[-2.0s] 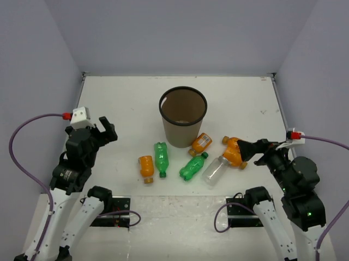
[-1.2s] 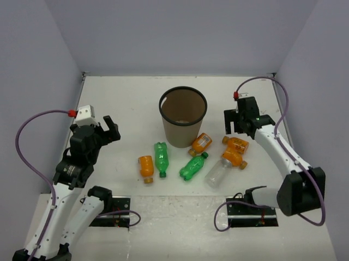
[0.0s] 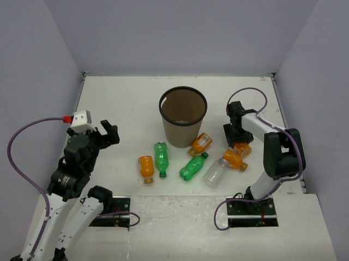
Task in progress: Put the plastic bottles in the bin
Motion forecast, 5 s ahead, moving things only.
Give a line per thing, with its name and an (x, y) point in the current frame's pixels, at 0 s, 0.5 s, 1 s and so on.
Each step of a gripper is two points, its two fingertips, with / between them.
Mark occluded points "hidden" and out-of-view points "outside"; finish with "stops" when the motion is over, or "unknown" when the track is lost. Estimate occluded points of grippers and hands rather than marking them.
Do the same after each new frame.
orange juice bottle: (240, 146) (248, 121) (208, 104) (184, 113) (177, 120) hidden hidden hidden hidden hidden hidden
orange juice bottle: (146, 169) (146, 169) (146, 169) (146, 169) (146, 169) (146, 169) (141, 166) (146, 113) (179, 90) (179, 118) (187, 118)
robot's left gripper: (95, 130)/(116, 126) (95, 130)/(117, 126) (98, 130)/(119, 126) (108, 138)/(127, 131) (125, 160)/(144, 154) (133, 168)/(151, 165) (136, 166)/(146, 164) (141, 105)/(155, 104) (178, 82)/(190, 84) (164, 85)/(186, 88) (144, 153)/(164, 154)
robot's right gripper: (234, 147)/(247, 144) (242, 118)/(256, 117) (193, 90)/(204, 85) (178, 94)/(195, 86) (198, 102)/(217, 94) (198, 114)/(216, 105) (191, 122)/(206, 114) (208, 125)/(224, 119) (231, 133)/(250, 131) (228, 134)/(247, 132) (226, 136)/(246, 134)

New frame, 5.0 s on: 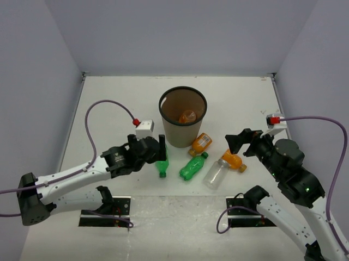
green plastic bottle: (161, 159) (160, 159) (145, 145) (162, 100) (177, 94) (181, 113) (182, 116) stops
orange juice bottle: (201, 144) (201, 144) (201, 144) (201, 144) (201, 144) (201, 144) (201, 144) (201, 144) (207, 142) (215, 130) (217, 98)
robot's left gripper: (144, 148)/(164, 149) (151, 159)/(166, 160) (140, 148)/(150, 146) (152, 100)/(165, 100) (170, 89)/(186, 92) (163, 92)/(184, 97) (133, 124)/(155, 130) (125, 136)/(146, 142) stops
robot's right gripper: (227, 135)/(246, 133) (223, 138)/(242, 135) (223, 139)/(242, 136) (223, 139)/(242, 136) (223, 141)/(242, 137) (219, 142)/(237, 138) (202, 140)/(220, 145) (197, 140)/(213, 146) (201, 140)/(212, 145) (212, 124)/(223, 129) (214, 93)/(226, 96)

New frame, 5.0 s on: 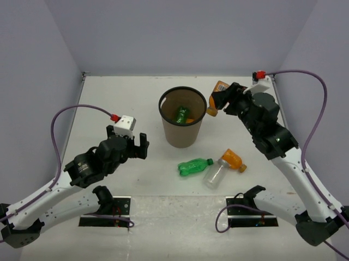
orange juice bottle: (218, 98) (190, 119) (190, 120) (190, 120) (190, 120) hidden (190, 120) stops
green plastic bottle: (195, 166) (195, 166) (195, 166) (196, 167) hidden (197, 120) (186, 100) (181, 111) stops
clear plastic bottle: (216, 173) (216, 173) (216, 173) (216, 173) (216, 173) (216, 173) (216, 173) (216, 173) (216, 173) hidden (216, 153)
robot's left gripper: (127, 137)/(148, 142) (132, 137)/(152, 144) (178, 156)/(192, 173) (186, 157)/(195, 174) (186, 164)/(192, 174) (185, 129)/(197, 138) (173, 93)/(185, 97) (169, 90)/(191, 97) (197, 153)/(215, 167) (206, 168)/(221, 182) (205, 169)/(216, 179)
robot's right gripper: (214, 93)/(226, 96) (186, 95)/(206, 95) (218, 104)/(239, 103) (229, 127)/(249, 124) (230, 130)/(249, 127) (250, 128)/(269, 128) (245, 127)/(264, 128) (233, 135)/(252, 134) (240, 133)/(260, 135) (238, 135)/(258, 137) (238, 138)/(258, 139)

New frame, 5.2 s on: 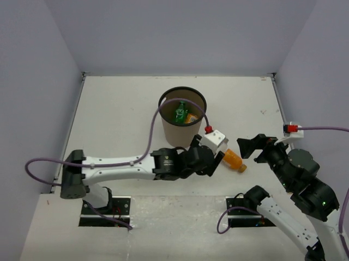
clear plastic bottle: (216, 153) (189, 101) (183, 112) (186, 111) (190, 111) stops
orange juice bottle: (233, 160) (233, 160) (233, 160) (233, 160) (234, 160) (238, 151) (216, 113) (185, 93) (172, 105) (169, 108) (168, 109)
robot's left gripper: (203, 151)/(217, 161) (174, 90)/(191, 94) (171, 94)/(192, 101) (131, 100)/(154, 105) (129, 111)/(151, 117) (128, 112)/(150, 118) (120, 119)/(143, 119) (117, 120)/(140, 119) (117, 119)/(140, 117) (96, 114)/(118, 108) (89, 131)/(111, 125)
robot's right gripper: (239, 138)/(259, 139) (239, 138)/(259, 138) (226, 143)/(247, 140) (219, 155)/(235, 144) (223, 165)/(235, 153) (228, 152)/(239, 144) (216, 100)/(229, 91) (174, 90)/(185, 83) (172, 89)/(189, 76) (243, 106)/(268, 108) (244, 133)/(266, 136)

